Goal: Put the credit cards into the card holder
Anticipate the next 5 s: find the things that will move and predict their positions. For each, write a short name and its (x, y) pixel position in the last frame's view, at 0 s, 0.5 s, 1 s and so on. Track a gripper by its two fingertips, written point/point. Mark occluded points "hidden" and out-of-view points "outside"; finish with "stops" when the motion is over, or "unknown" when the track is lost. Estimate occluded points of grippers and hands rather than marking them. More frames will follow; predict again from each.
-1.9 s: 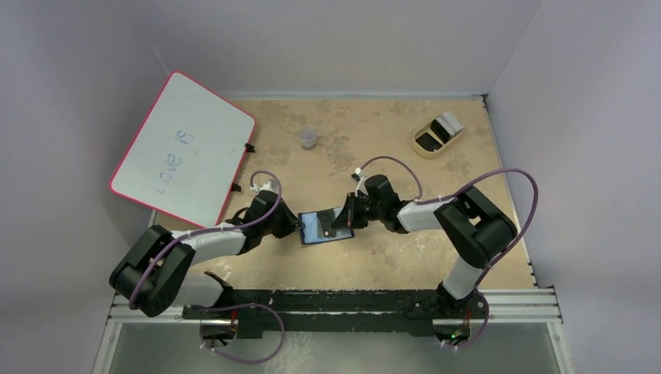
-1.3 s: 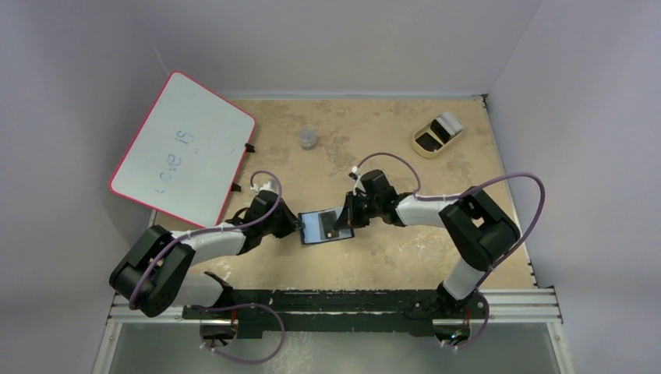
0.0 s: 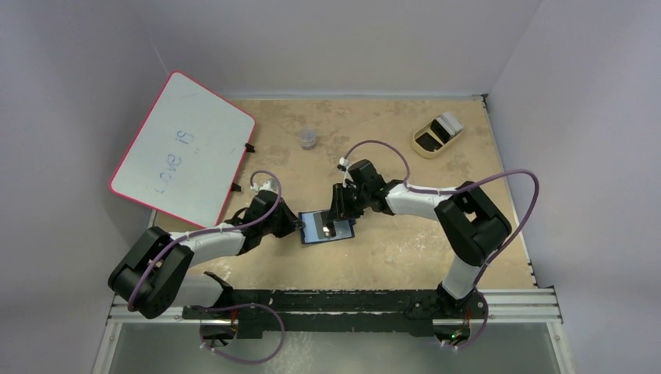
robot's left gripper: (302, 223)/(303, 223) (302, 223)/(303, 223) (302, 224)/(303, 223) (291, 222)/(303, 216) (287, 201)/(306, 195) (275, 206)/(298, 205) (272, 205)/(295, 204) stops
robot's right gripper: (328, 219)/(334, 218) (318, 223)/(323, 223) (318, 224)/(323, 224) (330, 192)/(338, 190) (386, 134)/(397, 132) (430, 136)/(443, 132) (442, 127)/(454, 121) (445, 128)/(455, 123) (448, 126)/(452, 123) (450, 120)/(450, 120) (437, 129)/(452, 121)

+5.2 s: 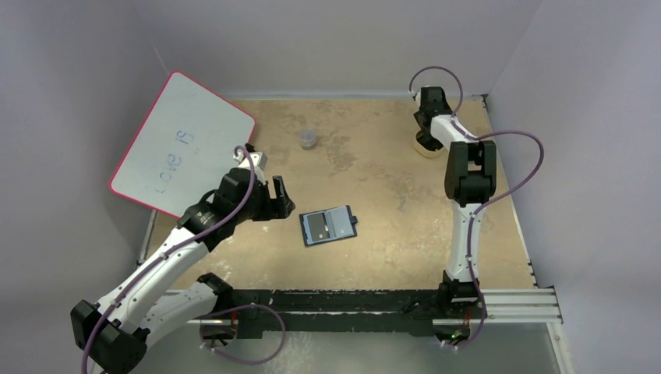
black credit card: hidden hidden hidden hidden hidden hidden hidden (360, 139) (335, 160) (328, 171) (323, 178)
robot's left gripper: (269, 206)/(293, 205) (269, 206)/(293, 205) (269, 206)/(293, 204) (269, 206)/(293, 204) (269, 206)/(293, 205) (269, 206)/(293, 205) (269, 205)/(292, 202) (291, 192)/(305, 185) (304, 173)/(313, 167) (312, 167)/(318, 164) (317, 169)/(317, 169)
robot's right gripper: (439, 133)/(453, 125) (446, 129)/(454, 124) (448, 128)/(454, 124) (452, 126)/(453, 125) (452, 124)/(452, 124) (452, 119)/(452, 119) (444, 123)/(444, 123) (372, 139)/(372, 139) (345, 163)/(345, 163) (337, 172)/(337, 172) (336, 180)/(338, 179)

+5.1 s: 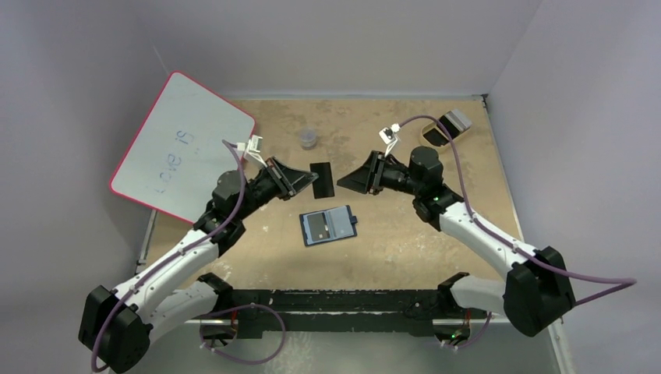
black credit card: (322, 180) (319, 207) (318, 225) (317, 228) (319, 226) (321, 225) (323, 224) stops
robot's left gripper: (316, 174)/(316, 173) (314, 209)/(314, 209) (314, 220)/(315, 219) (314, 222)/(315, 222) (317, 221)/(317, 220) (321, 218)/(322, 217) (322, 218)/(323, 218) (321, 218)/(322, 218) (324, 218)/(325, 218) (326, 218)/(326, 217) (329, 220)/(331, 219)
robot's right gripper: (338, 181)/(342, 180) (347, 202)/(355, 202) (345, 219)/(347, 219) (345, 218)/(350, 217) (342, 215)/(347, 215) (344, 219)/(348, 219) (344, 218)/(348, 218) (344, 218)/(348, 218) (347, 214)/(353, 214) (350, 221)/(356, 222) (348, 224)/(352, 224)

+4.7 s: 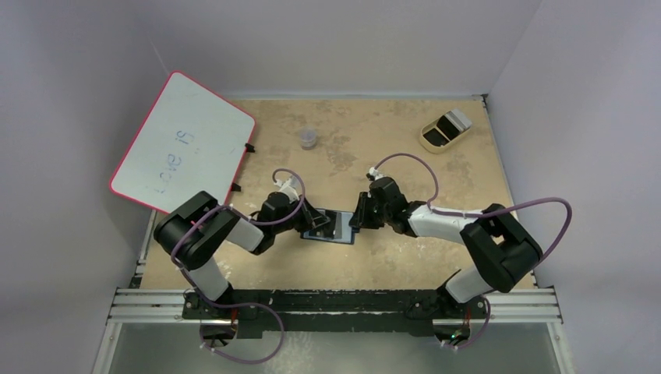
blue card holder with clear sleeves: (328, 226) (322, 227) (318, 226) (316, 226) (315, 225) (313, 224) (321, 228) stops
black credit card: (318, 225) (312, 225) (308, 224) (306, 223) (304, 223) (303, 222) (310, 230) stops
robot's left gripper: (329, 219)/(329, 218) (325, 219)/(329, 217) (317, 217)/(324, 215) (321, 215)/(328, 212) (310, 213)/(321, 210) (316, 214)/(327, 211) (319, 215)/(330, 211) (294, 211)/(305, 206) (281, 217)/(290, 210) (286, 219)/(295, 212) (286, 222)/(294, 216)
robot's right gripper: (349, 223)/(353, 224) (347, 225)/(350, 225) (346, 225)/(349, 225) (338, 221)/(341, 221) (340, 217)/(342, 217) (338, 215)/(340, 215) (342, 207)/(344, 207) (341, 209)/(349, 208) (306, 221)/(318, 218) (302, 231)/(317, 224) (305, 230)/(319, 223)

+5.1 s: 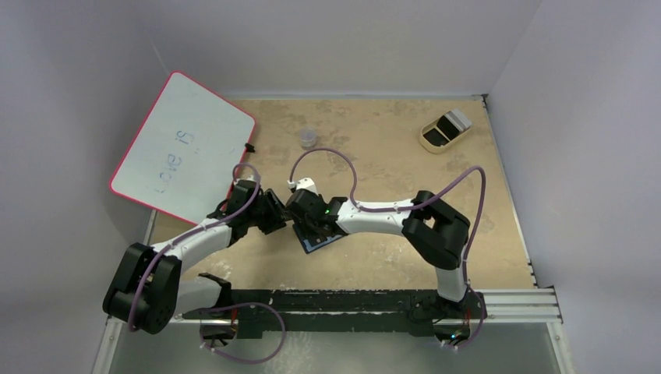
black credit card: (313, 232) (317, 233) (323, 229) (323, 229) (323, 229) (326, 228) hidden hidden hidden hidden hidden
robot's left gripper: (286, 222)/(294, 216) (285, 224)/(294, 218) (295, 219)/(298, 216) (307, 219)/(308, 219) (306, 222)/(307, 221) (315, 218)/(315, 217) (325, 214)/(325, 213) (328, 211)/(329, 210) (330, 210)/(332, 209) (335, 211)/(337, 210) (306, 215)/(316, 212)
robot's right gripper: (305, 230)/(318, 223) (309, 230)/(322, 225) (314, 223)/(326, 221) (313, 224)/(325, 223) (313, 224)/(324, 222) (314, 223)/(327, 221) (325, 212)/(341, 210) (351, 185)/(368, 183) (363, 169)/(380, 167) (374, 160)/(391, 159) (394, 136)/(412, 133)

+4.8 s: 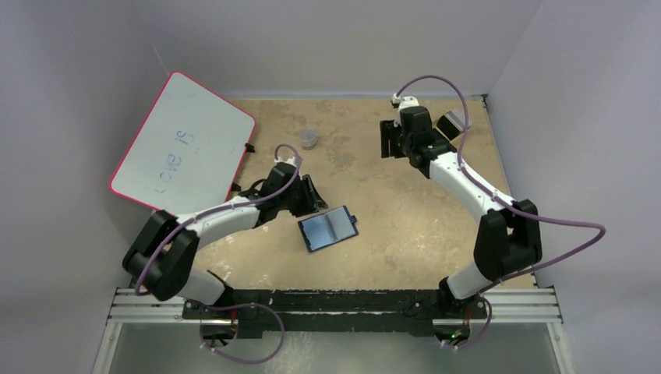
beige oval card tray: (446, 130) (446, 130) (446, 130) (446, 130) (446, 130) (446, 130) (447, 130) (451, 130) (461, 122) stops
robot's left gripper: (319, 209)/(326, 206) (295, 232)/(307, 228) (301, 229)/(310, 225) (305, 224)/(306, 223) (305, 225)/(305, 224) (306, 227)/(307, 227) (304, 224)/(310, 222) (301, 212)/(311, 210) (300, 212)/(310, 210) (298, 212)/(308, 210) (290, 222)/(301, 218)
robot's right gripper: (384, 147)/(402, 144) (410, 123)/(428, 120) (423, 128)/(440, 123) (429, 124)/(446, 117) (435, 124)/(452, 115) (438, 133)/(453, 124) (452, 126)/(467, 116) (461, 124)/(467, 120) (465, 121)/(465, 121) (442, 113)/(442, 113) (400, 146)/(400, 146)

